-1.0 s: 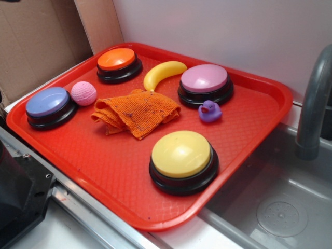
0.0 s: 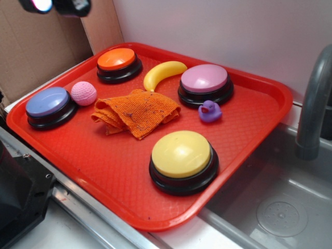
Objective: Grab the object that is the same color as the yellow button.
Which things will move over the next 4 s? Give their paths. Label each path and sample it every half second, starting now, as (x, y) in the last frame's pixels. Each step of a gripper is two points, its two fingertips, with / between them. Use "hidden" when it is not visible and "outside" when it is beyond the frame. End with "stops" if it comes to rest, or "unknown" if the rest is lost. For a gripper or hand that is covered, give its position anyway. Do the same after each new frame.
yellow toy banana: (162, 73) (162, 73) (162, 73) (162, 73) (162, 73) (162, 73) (162, 73) (155, 65) (140, 44)
robot's right gripper: (53, 17)/(83, 20) (102, 39)/(135, 42) (131, 50)/(162, 55) (147, 61)/(175, 68) (151, 65)/(177, 75) (156, 71)/(180, 79) (161, 75)/(177, 82) (158, 77)/(172, 81) (124, 39)/(140, 43)

